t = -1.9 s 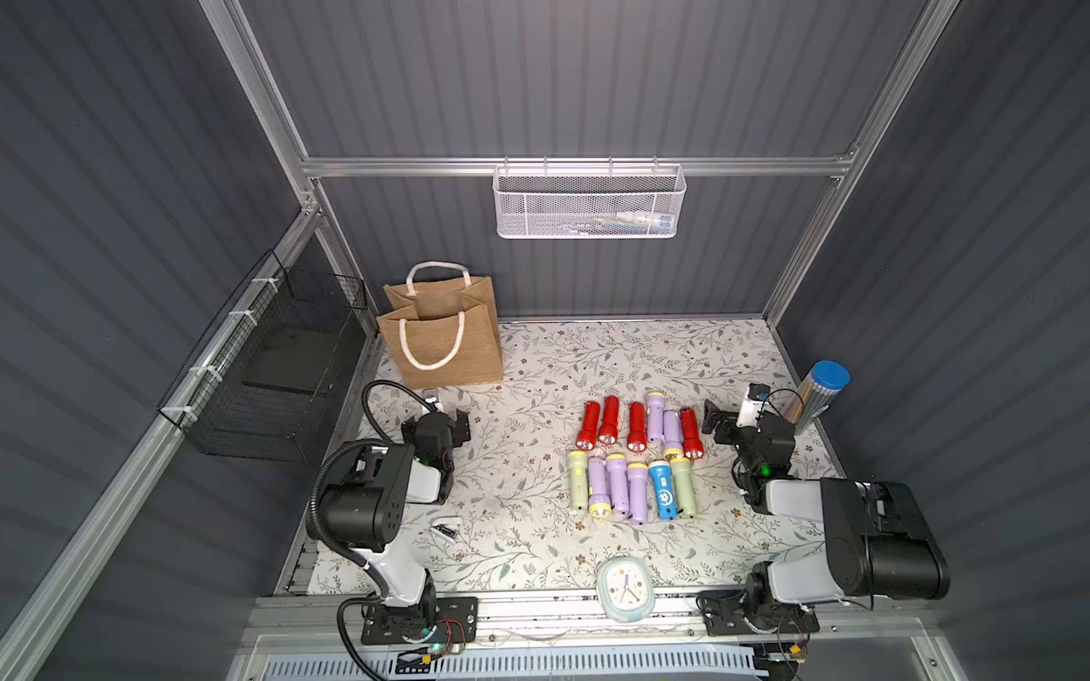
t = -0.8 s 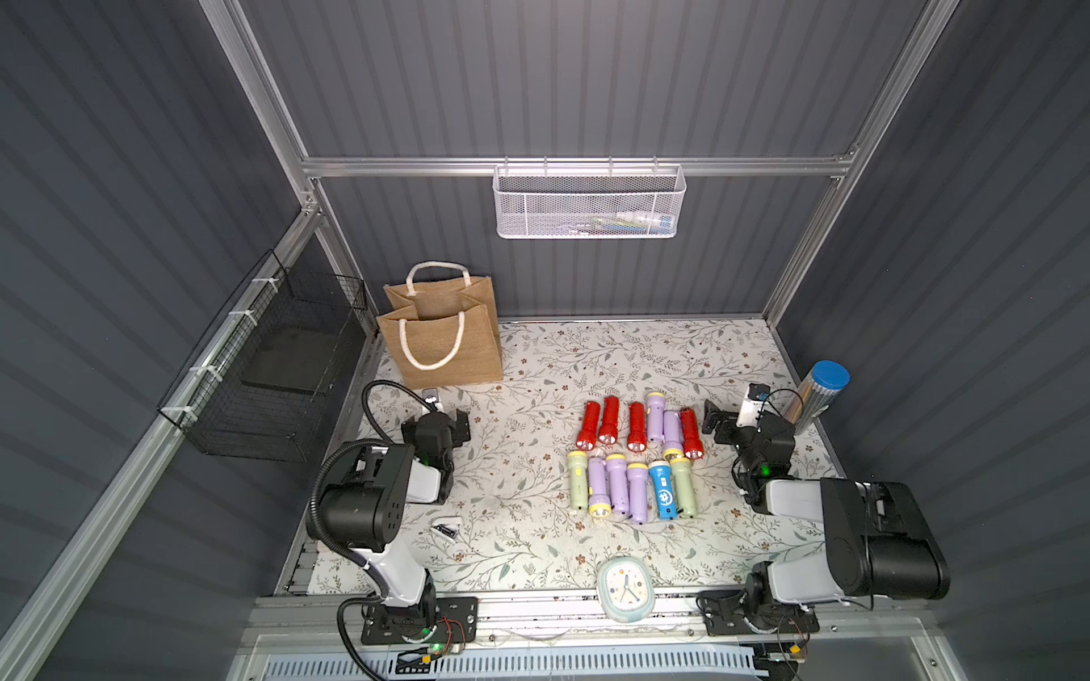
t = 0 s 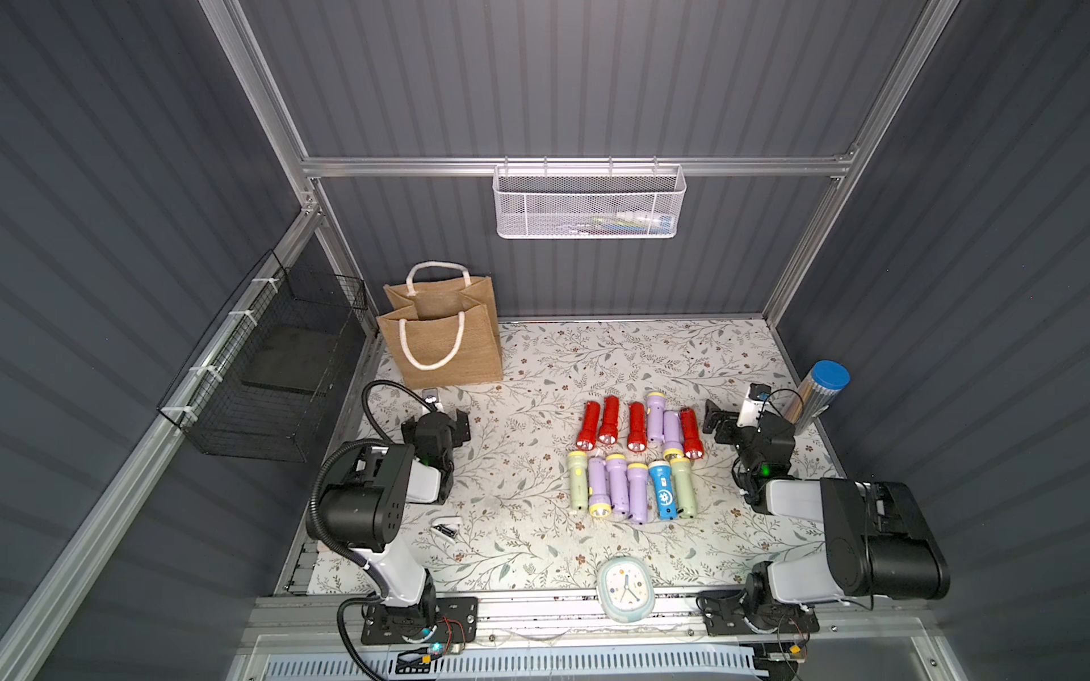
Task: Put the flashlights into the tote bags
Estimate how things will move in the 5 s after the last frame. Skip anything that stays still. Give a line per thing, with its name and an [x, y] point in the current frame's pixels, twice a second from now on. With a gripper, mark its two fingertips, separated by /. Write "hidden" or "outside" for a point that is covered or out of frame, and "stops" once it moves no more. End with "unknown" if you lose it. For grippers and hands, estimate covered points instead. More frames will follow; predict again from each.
brown jute tote bag: [443, 330] [443, 330] [443, 330] [443, 330] [449, 331] [457, 333] [463, 335] [466, 337] [468, 339] [480, 386] [491, 426]
robot's left gripper: [415, 418]/[456, 412] [413, 389]/[455, 382] [424, 372]/[469, 364] [427, 362]/[474, 351] [440, 294]/[483, 286] [442, 306]/[477, 298] [460, 305]/[492, 295] [483, 309]/[516, 303] [504, 324]/[506, 324] [508, 374]/[510, 375] [508, 433]/[510, 434]
robot's right gripper: [707, 402]/[747, 406] [723, 386]/[766, 393] [688, 347]/[732, 346] [674, 335]/[715, 334] [668, 347]/[707, 346] [659, 348]/[696, 348] [657, 351]/[694, 351] [654, 354]/[689, 353] [653, 356]/[687, 355] [621, 361]/[648, 354] [576, 384]/[596, 371]

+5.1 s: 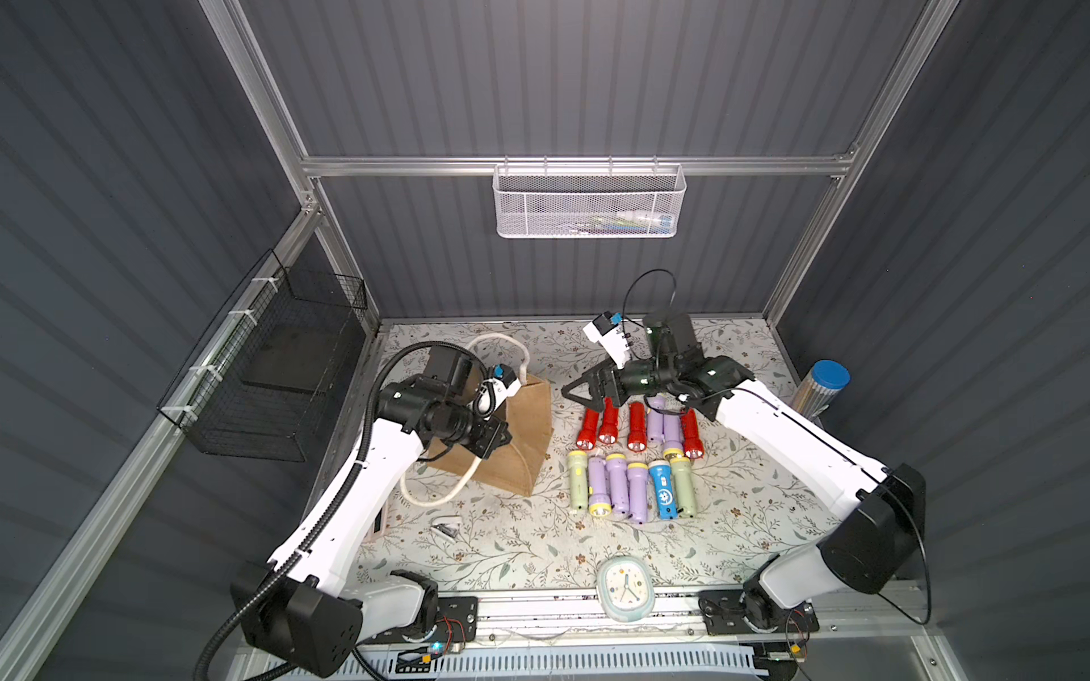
brown jute tote bag: [492, 432] [497, 446] [497, 446] [499, 444] [500, 443] [509, 437] [514, 429] stops
robot's left gripper: [508, 439]/[509, 440] [508, 454]/[512, 456] [492, 432]/[516, 445] [436, 402]/[474, 391] [438, 456]/[471, 438] [473, 426]/[474, 426] [485, 411]/[486, 411] [489, 400]/[490, 400] [495, 395]/[496, 395] [450, 396]/[451, 396] [448, 384]/[454, 384]
robot's right gripper: [564, 393]/[582, 379] [533, 396]/[550, 384] [536, 402]/[544, 396] [537, 401]/[541, 398] [539, 405]/[544, 402] [549, 399]/[564, 385] [532, 393]/[549, 381] [531, 399]/[549, 390] [536, 393]/[543, 390] [561, 397]/[562, 397] [554, 401]/[574, 399]

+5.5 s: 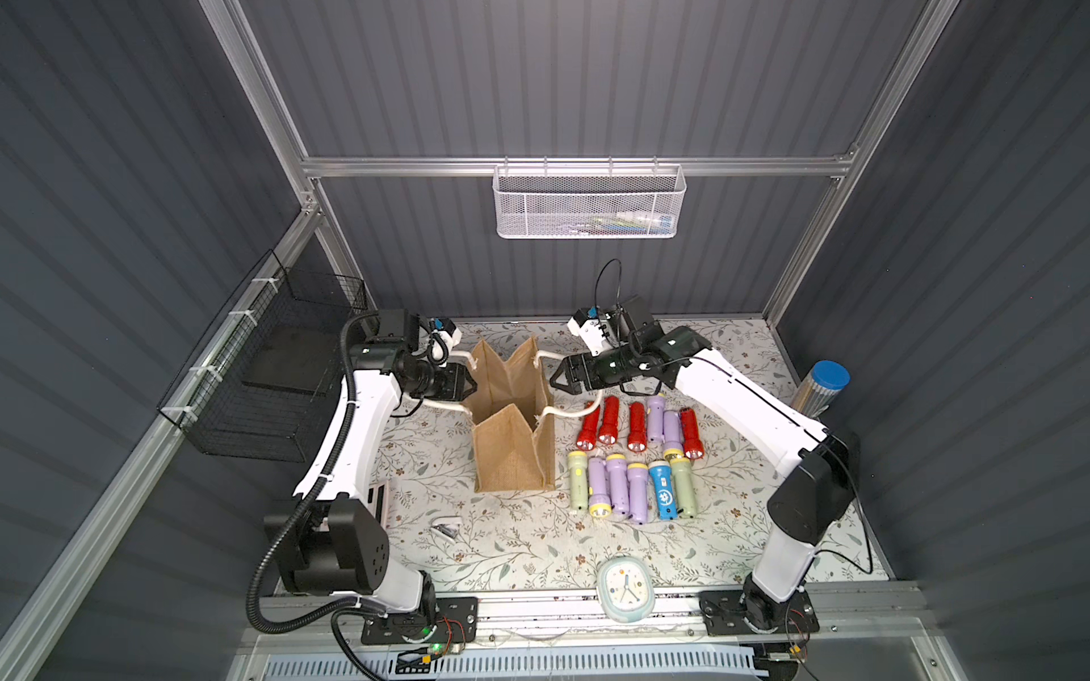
red flashlight: [690, 432] [690, 432] [690, 432] [690, 432] [690, 432] [690, 432] [691, 432] [681, 420] [654, 390] [627, 359] [581, 343]
robot's left gripper: [457, 388]/[475, 388] [468, 384]/[486, 384] [476, 388]/[494, 388] [479, 393]/[496, 390] [478, 394]/[496, 392] [478, 394]/[496, 392] [479, 394]/[496, 392] [482, 395]/[499, 392] [495, 390]/[498, 389] stops
robot's right gripper: [551, 383]/[578, 379] [610, 351]/[643, 353] [664, 396]/[702, 410] [686, 421]/[719, 431] [682, 419]/[710, 424] [681, 426]/[706, 430] [680, 425]/[702, 427] [683, 426]/[697, 428] [680, 394]/[694, 397] [639, 349]/[652, 352] [562, 327]/[574, 328]

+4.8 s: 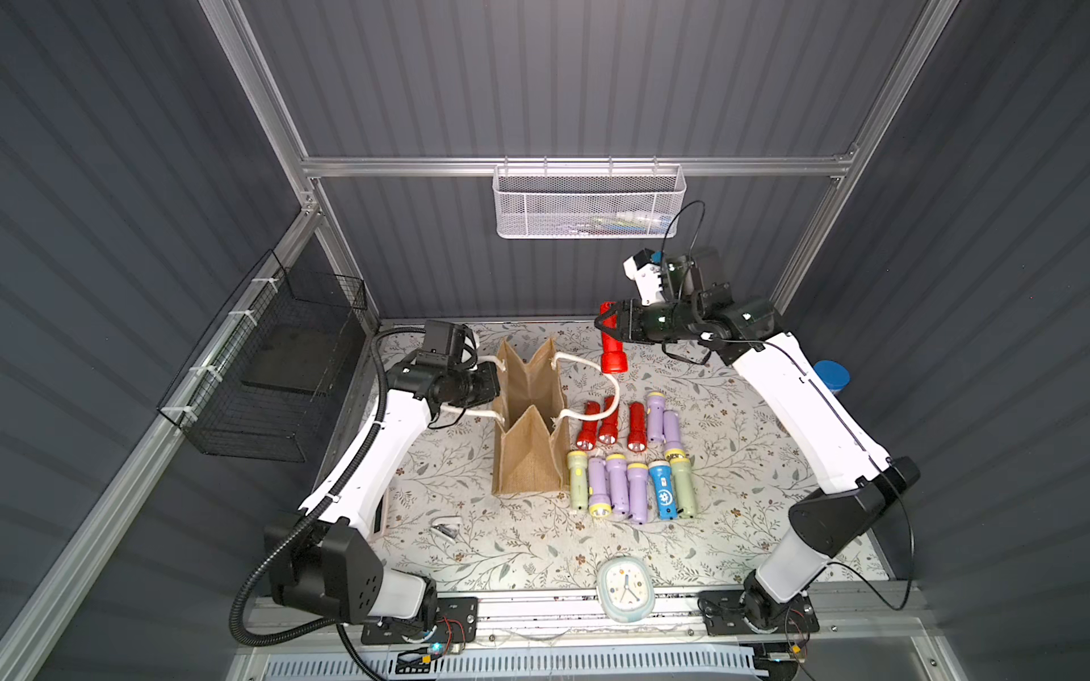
red flashlight: [611, 340] [535, 357] [521, 392] [519, 408] [516, 417] hidden hidden hidden hidden hidden hidden
robot's right gripper: [596, 324]/[609, 326] [513, 340]/[525, 341] [495, 384]/[507, 380] [507, 406]/[518, 398] [510, 422]/[521, 414] [515, 426]/[527, 418] [517, 433]/[538, 420] [510, 417]/[538, 402] [544, 383]/[580, 375] [616, 379]/[651, 387] [671, 459]/[709, 469]

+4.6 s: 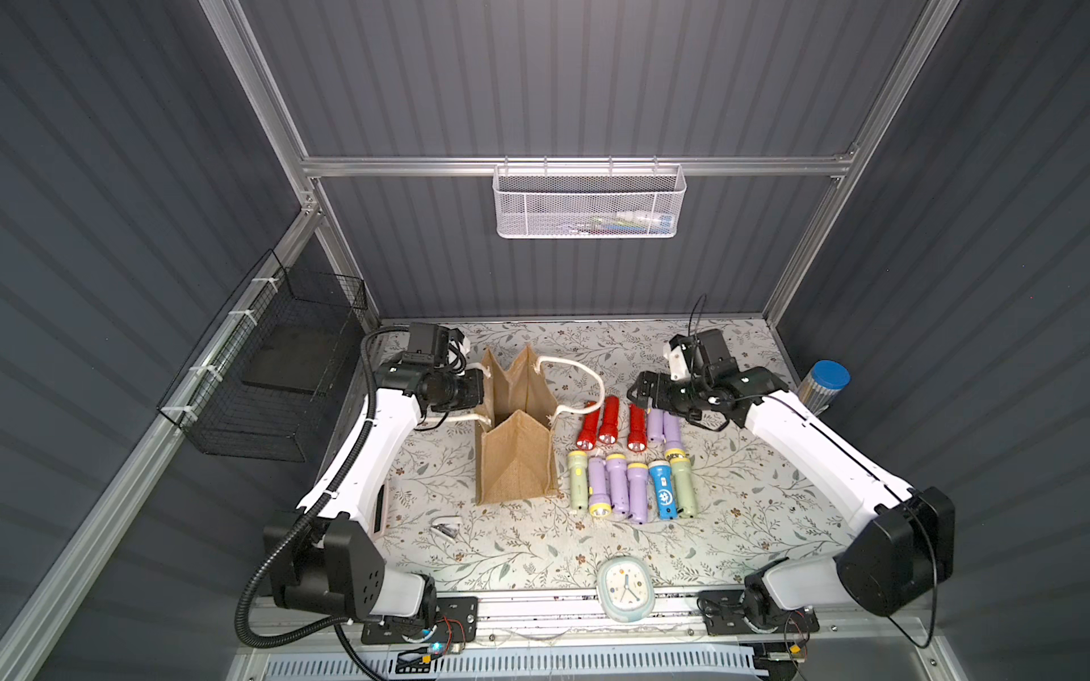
pale green flashlight: [683, 487] [683, 487] [683, 487] [683, 487] [684, 480] [682, 451] [652, 376] [576, 358] [520, 372] [509, 394] [515, 406]
robot's right gripper: [627, 394]/[664, 404] [678, 473]/[715, 483] [679, 493]/[710, 503] [675, 501]/[701, 509] [681, 502]/[697, 506] [676, 474]/[691, 478] [644, 392]/[659, 393] [563, 365]/[577, 363] [501, 396]/[514, 392] [498, 414]/[510, 410] [513, 433]/[526, 429]

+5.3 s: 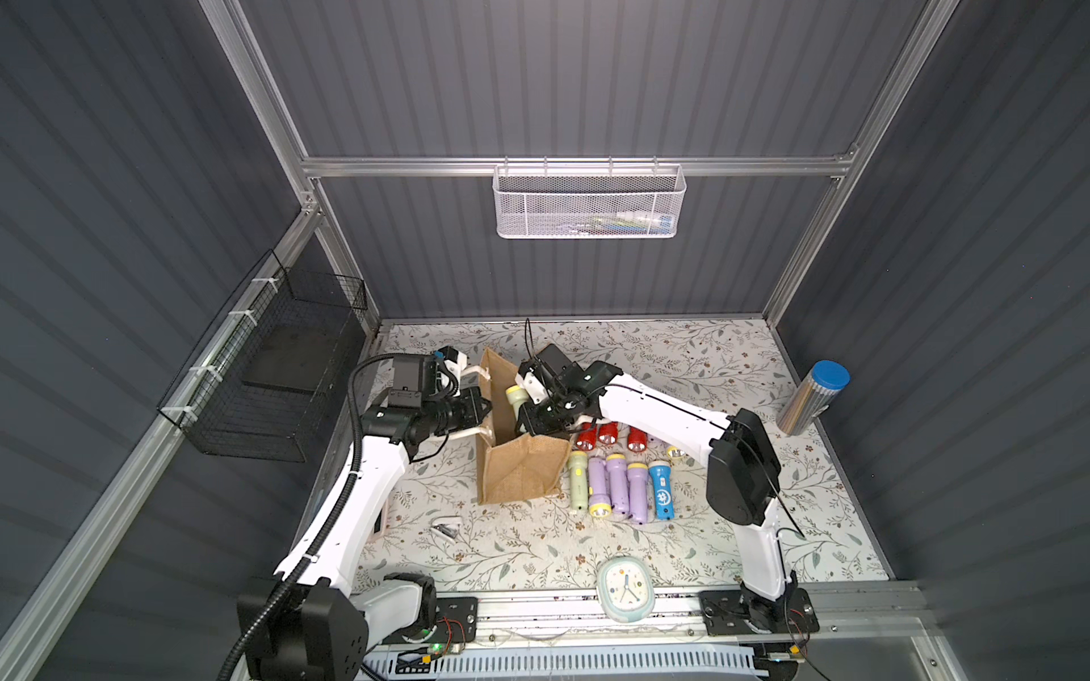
pale green flashlight: [521, 410] hidden hidden hidden [550, 424] stops
robot's right gripper: [517, 434]/[531, 430] [528, 444]/[542, 440] [534, 455]/[555, 447] [525, 448]/[555, 436] [518, 415]/[552, 403] [524, 405]/[556, 395] [568, 375]/[602, 372] [640, 436]/[677, 445] [656, 491]/[693, 502] [656, 500]/[686, 508] [666, 502]/[682, 506]

